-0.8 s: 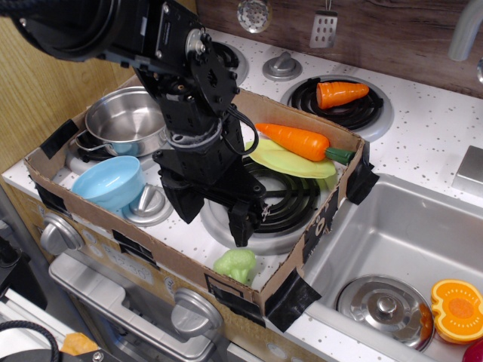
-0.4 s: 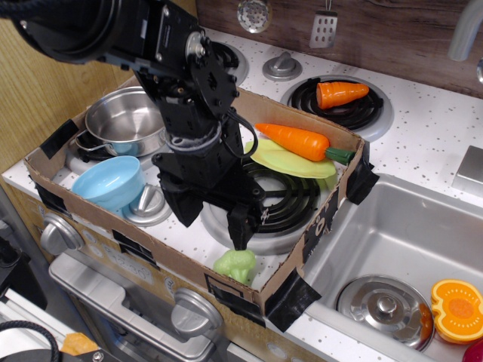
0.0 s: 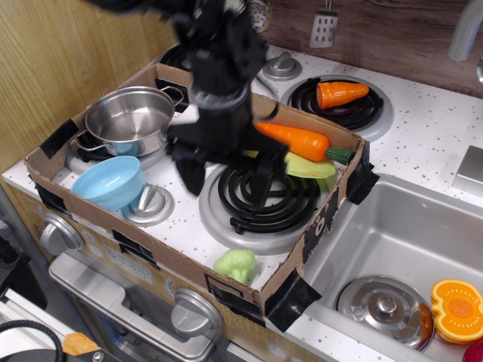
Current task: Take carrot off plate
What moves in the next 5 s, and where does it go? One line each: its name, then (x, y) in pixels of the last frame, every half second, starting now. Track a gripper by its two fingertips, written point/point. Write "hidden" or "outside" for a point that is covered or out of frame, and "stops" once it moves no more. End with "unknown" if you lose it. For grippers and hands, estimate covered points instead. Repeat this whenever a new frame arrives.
orange toy carrot with green stem: (304, 143) (304, 143) (304, 143) (304, 143) (305, 143) (305, 143) (305, 142) (304, 141) (303, 143) (296, 142) (260, 125)
black robot gripper: (195, 193)/(257, 203) (234, 156)/(293, 148) (278, 134)/(324, 112) (272, 142)/(309, 117) (277, 158)/(309, 130) (291, 167)/(320, 138) (297, 166)/(324, 139) (298, 163)/(325, 140) (298, 164)/(324, 144) (295, 163)/(317, 146) (257, 147)/(282, 131)

